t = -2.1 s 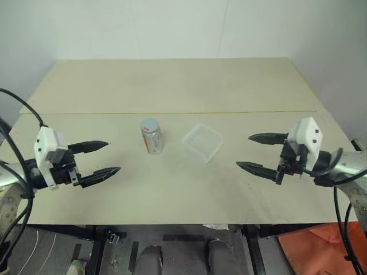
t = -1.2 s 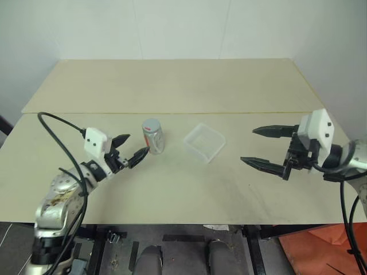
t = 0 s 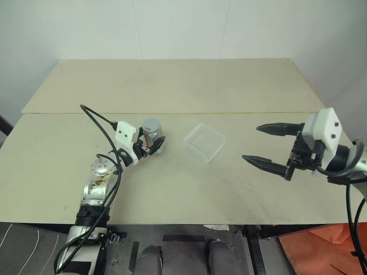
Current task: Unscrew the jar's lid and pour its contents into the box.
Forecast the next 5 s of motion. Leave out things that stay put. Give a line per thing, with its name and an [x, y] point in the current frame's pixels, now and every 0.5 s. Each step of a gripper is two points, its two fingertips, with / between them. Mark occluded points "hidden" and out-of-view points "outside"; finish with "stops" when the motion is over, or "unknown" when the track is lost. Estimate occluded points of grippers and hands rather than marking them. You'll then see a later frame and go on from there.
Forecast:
silver jar with red stripe: [153, 137] [164, 134] [177, 130] [184, 137] [186, 146] [186, 152] [181, 148] [178, 143] [181, 141] [172, 141] [172, 142]
gray lid with red arrow: [151, 125] [162, 120] [175, 113] [183, 121] [186, 130] [187, 136] [180, 132] [177, 128] [179, 126] [170, 126] [170, 127]
left gripper: [147, 126]/[165, 136] [162, 125]/[174, 134] [179, 121]/[187, 133] [187, 126]/[193, 142] [189, 133]/[195, 153] [189, 139]/[195, 160] [183, 136]/[190, 156] [181, 133]/[187, 149] [183, 130]/[189, 147] [175, 131]/[181, 147] [175, 131]/[182, 147]
right gripper: [256, 128]/[241, 156] [234, 117]/[221, 145] [206, 102]/[194, 132] [192, 109]/[186, 138] [183, 118]/[186, 146] [177, 125]/[187, 153] [187, 119]/[189, 152] [196, 108]/[186, 138] [178, 105]/[166, 132] [198, 100]/[183, 124] [202, 100]/[187, 123]

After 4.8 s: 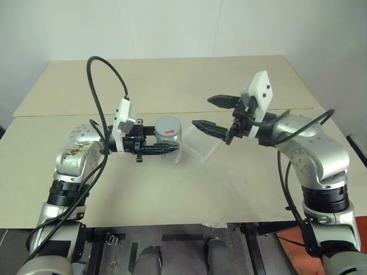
silver jar with red stripe: [170, 142] [175, 141] [181, 141] [183, 140] [177, 139] [171, 141] [174, 139] [177, 138] [178, 139] [175, 139] [170, 138]
gray lid with red arrow: [168, 127] [174, 126] [180, 125] [181, 125] [175, 125] [170, 125] [173, 124] [176, 123] [177, 123] [174, 123] [169, 123]
left gripper: [173, 131]/[179, 147] [178, 131]/[185, 147] [184, 130]/[191, 147] [186, 130]/[192, 147] [180, 129]/[186, 146] [174, 130]/[181, 146] [177, 129]/[185, 144] [180, 128]/[187, 144] [181, 129]/[188, 145] [178, 128]/[185, 145] [173, 129]/[180, 144]
right gripper: [207, 100]/[192, 121] [195, 101]/[180, 125] [182, 103]/[169, 129] [175, 105]/[163, 131] [177, 107]/[166, 133] [196, 102]/[183, 126] [198, 101]/[185, 126] [181, 103]/[168, 131] [168, 104]/[157, 130] [173, 105]/[162, 131] [184, 108]/[173, 133]

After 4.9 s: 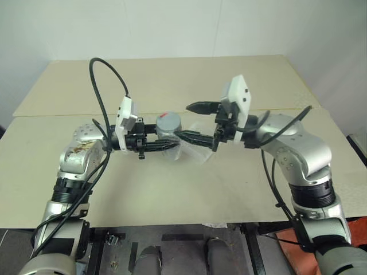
silver jar with red stripe: [170, 138] [171, 139] [173, 140] [173, 140] [172, 140] [172, 140] [172, 140] [172, 141] [172, 142] [171, 144] [164, 133]
gray lid with red arrow: [169, 123] [170, 124] [172, 125] [172, 125] [171, 124] [171, 124] [171, 124] [171, 125] [177, 117] [185, 103] [220, 117]
right gripper: [185, 108]/[174, 132] [181, 107]/[170, 133] [177, 105]/[166, 134] [169, 103]/[156, 131] [167, 104]/[154, 131] [172, 107]/[159, 133] [172, 109]/[159, 135] [168, 108]/[156, 135] [172, 101]/[161, 124] [180, 89]/[170, 107] [218, 105]/[205, 116]

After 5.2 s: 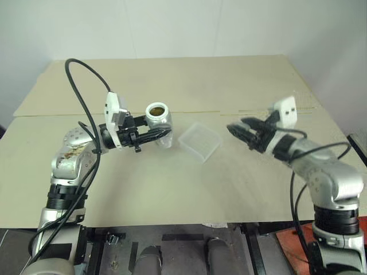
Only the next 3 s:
silver jar with red stripe: [160, 125] [160, 119] [168, 99] [213, 119] [211, 109] [167, 102] [150, 109]
gray lid with red arrow: [241, 129] [244, 154] stops
left gripper: [162, 117]/[172, 129] [162, 113]/[172, 122] [169, 88]/[169, 104] [218, 123]/[224, 121] [216, 112]/[222, 109] [164, 99]/[176, 102] [143, 104]/[159, 109]
right gripper: [241, 119]/[227, 127] [244, 144]/[232, 149] [244, 134]/[227, 144] [237, 135]/[223, 148] [240, 131]/[224, 145] stops

